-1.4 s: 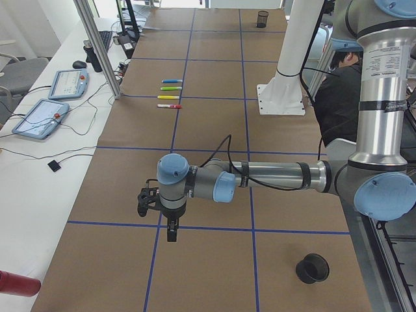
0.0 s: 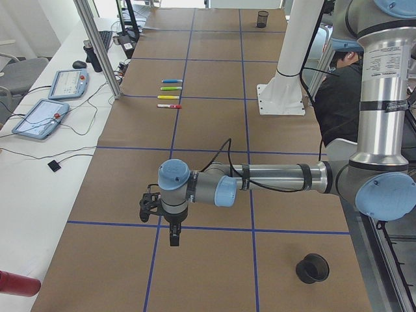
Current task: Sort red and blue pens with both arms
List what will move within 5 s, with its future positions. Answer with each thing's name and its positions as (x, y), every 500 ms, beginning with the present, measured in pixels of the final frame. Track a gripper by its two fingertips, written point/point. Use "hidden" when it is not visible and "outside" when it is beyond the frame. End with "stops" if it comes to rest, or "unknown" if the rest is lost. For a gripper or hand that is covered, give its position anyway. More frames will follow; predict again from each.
robot's left gripper: (175, 243)/(177, 219) (177, 246)/(178, 222) (173, 247)/(175, 223) (153, 233)/(159, 211) (135, 201)/(144, 182) (135, 152)/(144, 137) (157, 118)/(161, 106) (169, 108)/(171, 97) (174, 109)/(177, 98) (174, 110)/(176, 101) (175, 110)/(176, 104)
robot's right gripper: (206, 9)/(209, 4) (205, 8)/(208, 4) (202, 7)/(205, 3) (200, 8)/(202, 4) (195, 12)/(196, 8) (186, 22)/(187, 18) (178, 31)/(179, 27) (176, 42)/(177, 37) (176, 47)/(178, 42) stops

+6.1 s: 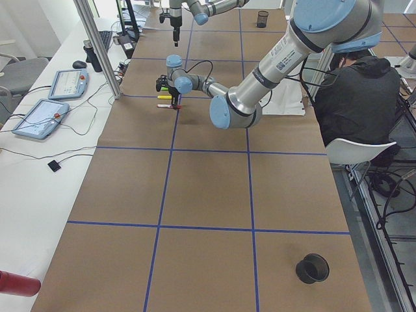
red and white marker pen: (169, 106) (158, 109) (146, 112) (135, 115) stops
robot's left gripper: (175, 110)/(176, 106) (171, 108)/(171, 106) (153, 109)/(154, 107) (142, 118)/(142, 115) stops
robot's right gripper: (177, 49)/(178, 43) (176, 49)/(178, 43) (174, 54)/(176, 48) (175, 69)/(176, 62) (176, 77)/(177, 69) (177, 81)/(178, 74) (178, 83)/(178, 78) (178, 85)/(178, 80) stops

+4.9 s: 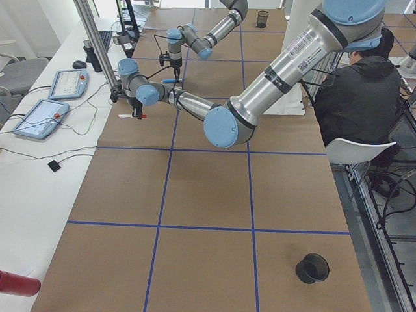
red and white marker pen: (133, 116) (131, 116) (123, 127) (109, 143) (106, 167) (110, 194) (117, 221) (145, 243) (172, 245) (198, 242) (210, 236)
blue marker pen: (172, 81) (165, 75) (161, 61) (162, 47) (171, 34) (182, 22) (194, 10) (206, 4) (221, 2) (236, 2) (247, 2)
robot's left gripper: (140, 119)/(141, 116) (140, 119)/(140, 116) (132, 128)/(133, 125) (114, 151)/(116, 148) (107, 174)/(109, 171) (117, 204)/(119, 201) (126, 225)/(128, 221) (154, 246)/(155, 242) (183, 248)/(184, 243) (210, 244)/(210, 240) (223, 236)/(223, 231)
robot's right gripper: (177, 84)/(177, 82) (172, 78)/(172, 77) (168, 63)/(168, 62) (170, 49)/(169, 47) (176, 30)/(175, 28) (188, 17)/(187, 15) (201, 12)/(200, 10) (211, 7)/(210, 6) outside outside (254, 2)/(255, 1)

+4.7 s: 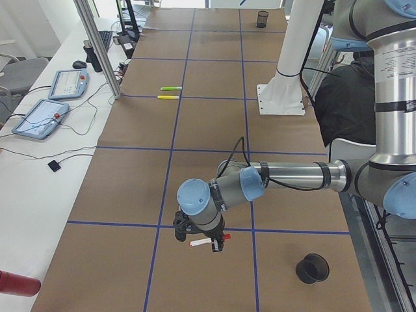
red and white marker pen: (210, 240) (211, 233) (212, 225) (212, 221) (212, 221) (212, 220) (212, 220) (212, 219) (215, 222) hidden hidden
blue marker pen: (243, 1) (250, 2) (257, 3) (262, 4) (265, 5) (267, 7) (265, 12) (263, 18) stops
robot's left gripper: (221, 241)/(220, 237) (224, 229)/(223, 225) (224, 223)/(223, 219) (223, 222)/(223, 218) (222, 222)/(222, 217) (223, 222)/(223, 217) (223, 220)/(222, 216) (223, 220)/(223, 216) (225, 222)/(224, 217) (239, 230)/(238, 226) (265, 238)/(262, 234)
robot's right gripper: (250, 1)/outside (257, 3)/(258, 2) (261, 5)/(262, 4) (266, 5)/(266, 4) (269, 6)/(270, 5) (270, 8)/(271, 7) (267, 11)/(270, 9) (256, 12)/(261, 7) (242, 6)/(246, 1) (223, 2)/outside (211, 1)/outside

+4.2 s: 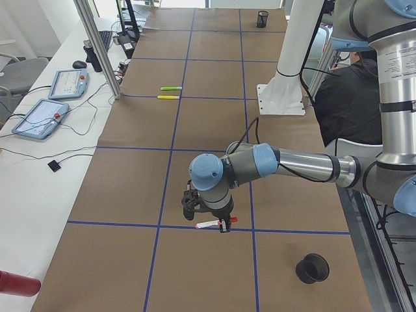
red and white marker pen: (216, 223) hidden hidden hidden hidden (318, 247) (320, 248) (321, 250) (324, 252) (324, 255) (318, 259)
robot's left gripper: (228, 224)/(227, 219) (247, 234)/(246, 230) (274, 239)/(271, 234) (296, 233)/(292, 229) (313, 232)/(309, 229) (319, 240)/(314, 237) (321, 242)/(316, 240) (322, 242)/(318, 240) (327, 243)/(322, 241) (328, 248)/(323, 246) (328, 255)/(308, 248)
robot's right gripper: (235, 5)/outside (218, 1)/outside (209, 1)/outside (205, 1)/outside stops

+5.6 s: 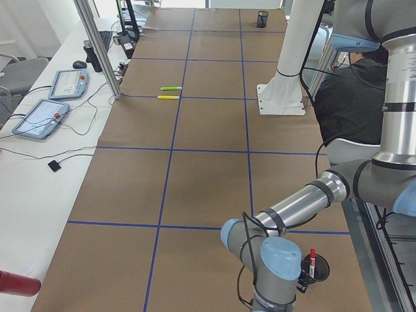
robot's left gripper: (295, 265)/(268, 251) (229, 252)/(210, 227) (191, 228)/(184, 200) (162, 236)/(165, 207) (154, 225)/(160, 200) (157, 217)/(163, 194) stops
robot's right gripper: outside outside outside (205, 3)/outside (205, 7)/(208, 3) (204, 13)/(207, 8) stops

